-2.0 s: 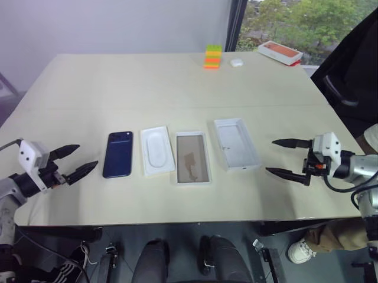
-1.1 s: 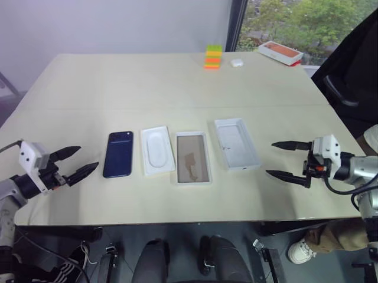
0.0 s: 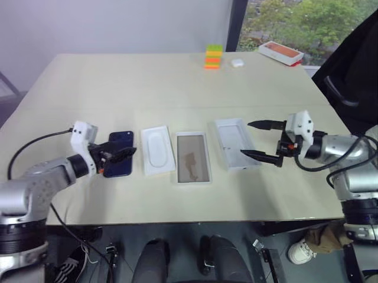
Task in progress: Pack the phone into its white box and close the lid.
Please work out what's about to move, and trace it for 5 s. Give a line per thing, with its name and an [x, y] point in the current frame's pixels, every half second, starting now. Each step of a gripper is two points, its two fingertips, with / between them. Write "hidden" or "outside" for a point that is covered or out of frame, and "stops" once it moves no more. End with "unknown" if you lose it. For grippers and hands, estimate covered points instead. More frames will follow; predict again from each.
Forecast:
white molded insert tray: [158, 150] [158, 150] [158, 150] [159, 150] [160, 150] [159, 150] [159, 152] [157, 142] [167, 137] [183, 147] [185, 151]
left gripper: [126, 143]/[137, 149] [144, 145]/[152, 141] [148, 153]/[158, 148] [151, 154]/[160, 149] [152, 154]/[161, 150] [150, 154]/[155, 151] [149, 155]/[152, 152] [146, 145]/[148, 142] [156, 140]/[158, 137] [171, 147]/[174, 145] [175, 152]/[177, 149]
right gripper: [247, 124]/[240, 150] [242, 123]/[234, 150] [239, 123]/[232, 150] [239, 122]/[231, 149] [239, 121]/[230, 148] [239, 121]/[230, 148] [239, 123]/[230, 150] [242, 128]/[234, 155] [247, 132]/[241, 159] stops

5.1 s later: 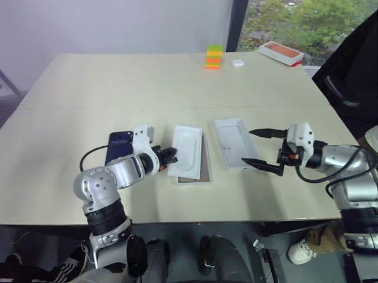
white molded insert tray: [185, 152] [189, 156] [189, 156] [190, 156] [192, 157] stops
left gripper: [175, 153]/[178, 150] [175, 154]/[183, 149] [141, 134]/[154, 141] [135, 134]/[148, 144] [134, 132]/[147, 143] [134, 130]/[146, 142] [136, 130]/[148, 141] [136, 130]/[148, 141] [135, 132]/[147, 143] [134, 134]/[146, 145] [133, 136]/[146, 148]
right gripper: [248, 132]/[242, 159] [247, 132]/[240, 159] [221, 127]/[214, 150] [206, 145]/[202, 156] [201, 160]/[199, 166] [195, 166]/[195, 168] [185, 153]/[184, 155] [187, 154]/[186, 158] [191, 136]/[187, 149] [191, 152]/[189, 165] [191, 168]/[191, 180]

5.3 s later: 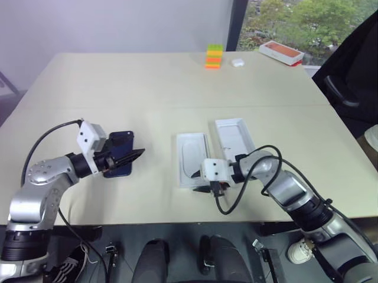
white molded insert tray: [193, 159] [188, 156] [188, 155] [188, 155] [188, 155] [190, 155] [191, 154] [191, 154] [191, 154] [191, 151] [191, 147]
white box base with brown interior: [194, 160] [190, 156] [191, 155] [191, 155] [191, 155] [191, 155] [191, 155] [191, 155] [191, 155] [191, 152] [191, 147]
right gripper: [191, 177]/[193, 190] [189, 175]/[190, 183] [189, 169]/[190, 187] [183, 149]/[182, 162] [182, 152]/[181, 156] [189, 153]/[188, 155] [186, 151]/[185, 154] [184, 146]/[183, 149] [191, 165]/[192, 183] [191, 168]/[192, 185] [190, 164]/[190, 176]

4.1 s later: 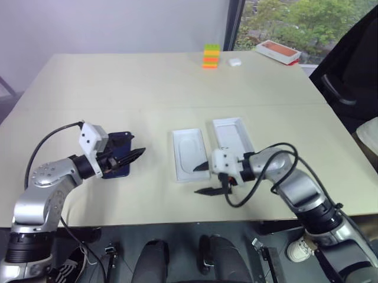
white molded insert tray: [191, 154] [191, 150] [191, 146] [194, 140] stops
white box base with brown interior: [191, 155] [191, 151] [191, 147] [194, 141] stops
left gripper: [135, 136]/[146, 148] [135, 136]/[146, 148] [135, 137]/[146, 148] [134, 137]/[146, 149] [133, 139]/[145, 150] [132, 139]/[144, 150] [128, 138]/[140, 148] [113, 133]/[123, 140] [101, 139]/[109, 141] [99, 151]/[104, 149] [113, 152]/[117, 148]
right gripper: [193, 170]/[194, 192] [191, 167]/[191, 183] [189, 163]/[189, 174] [190, 158]/[190, 165] [193, 154]/[192, 175] [191, 150]/[190, 173] [188, 150]/[188, 169] [177, 144]/[176, 152] [162, 140]/[161, 142] [151, 144]/[150, 147] [148, 153]/[148, 156]

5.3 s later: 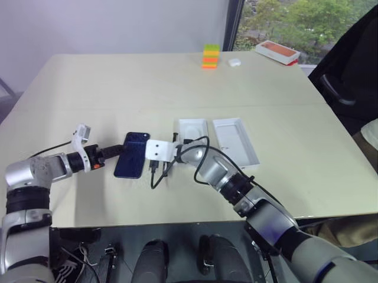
dark blue phone: [132, 155] [138, 155] [144, 155] [145, 156] [143, 154] [139, 154] [139, 154] [137, 156] [131, 156] [136, 153] [138, 151]
left gripper: [122, 151]/[127, 147] [127, 152]/[132, 148] [132, 153]/[136, 150] [133, 154]/[138, 151] [136, 155]/[142, 151] [139, 156]/[144, 152] [138, 158]/[141, 154] [136, 159]/[139, 156] [131, 159]/[133, 156] [135, 156]/[138, 153] [138, 155]/[141, 152]
right gripper: [148, 153]/[148, 156] [152, 152]/[152, 155] [157, 152]/[157, 154] [157, 153]/[157, 156] [156, 153]/[156, 156] [153, 155]/[153, 158] [152, 156]/[152, 159] [152, 155]/[150, 160] [169, 139]/[165, 163] [193, 154]/[196, 175] [194, 158]/[194, 166]

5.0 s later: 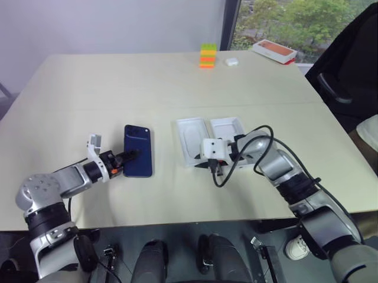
dark blue phone: [138, 151] [130, 136] [131, 131] [147, 138] [161, 147] [167, 150] [169, 150] stops
white molded insert tray: [195, 141] [181, 147] [173, 150] stops
white box base with brown interior: [195, 142] [181, 147] [173, 151] stops
left gripper: [138, 155]/[141, 152] [130, 140]/[133, 137] [131, 135]/[134, 132] [148, 141]/[151, 138] [161, 150]/[164, 147] [167, 153]/[170, 150] [168, 152]/[179, 144] [163, 149]/[173, 141] [154, 142]/[163, 137] [144, 131]/[155, 137] [134, 130]/[146, 145]
right gripper: [194, 158]/[194, 166] [178, 164]/[177, 173] [167, 162]/[165, 182] [191, 143]/[187, 171] [211, 131]/[206, 160] [211, 131]/[206, 160] [209, 132]/[203, 160] [208, 132]/[202, 160] [207, 131]/[201, 158] [207, 130]/[198, 152] [207, 129]/[195, 147]

